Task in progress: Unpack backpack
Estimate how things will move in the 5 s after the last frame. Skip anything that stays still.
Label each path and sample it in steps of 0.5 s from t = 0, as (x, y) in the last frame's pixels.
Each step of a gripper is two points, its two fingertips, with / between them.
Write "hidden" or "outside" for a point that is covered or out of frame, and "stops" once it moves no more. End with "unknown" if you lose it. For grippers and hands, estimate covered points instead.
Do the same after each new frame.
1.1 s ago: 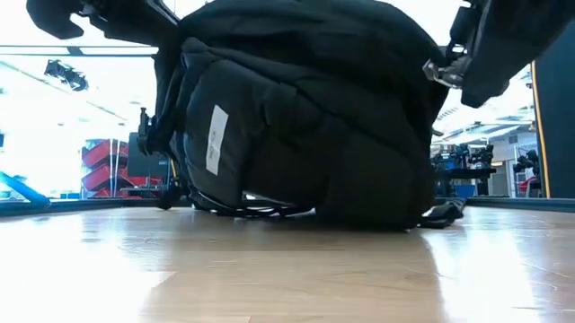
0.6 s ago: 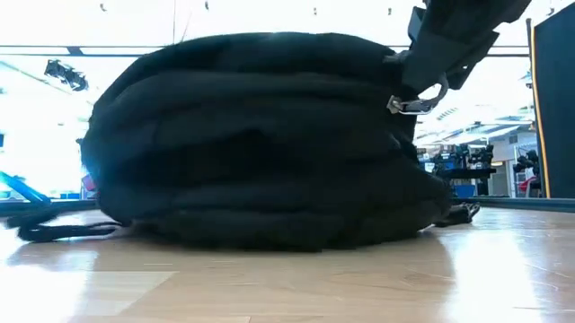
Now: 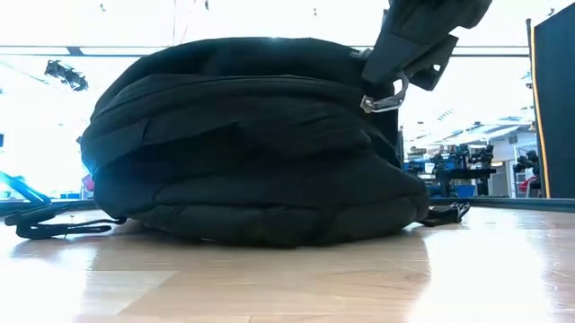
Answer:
black backpack: (252, 145) (246, 150) (208, 132) (198, 132) (213, 139) (205, 141) (192, 141) (179, 142) (186, 160) stops
robot's left gripper: outside (312, 116)/(315, 153) (270, 113)/(270, 113) (226, 76)/(226, 76) (267, 93)/(267, 93) (274, 90)/(274, 90) (253, 97)/(253, 97) (185, 74)/(185, 74) (210, 117)/(184, 127) outside (219, 4)/(219, 4)
robot's right gripper: (369, 83)/(369, 83) (355, 65)/(355, 65) (438, 149)/(438, 149) (393, 140)/(393, 140) (373, 114)/(371, 127) (339, 160)/(348, 173) (369, 178)/(369, 178) (396, 183)/(396, 183) (397, 190)/(394, 189) (377, 124)/(375, 124) (369, 19)/(368, 21)

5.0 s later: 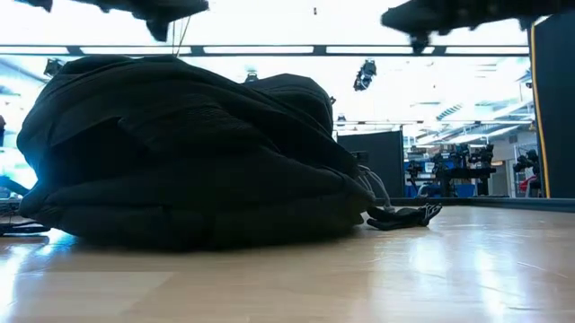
robot's left gripper: (214, 4)/(214, 4) (165, 32)/(165, 32) (169, 92)/(169, 92) stops
robot's right gripper: (377, 18)/(376, 19) (434, 54)/(434, 54) (434, 88)/(434, 88) (431, 82)/(431, 82) stops

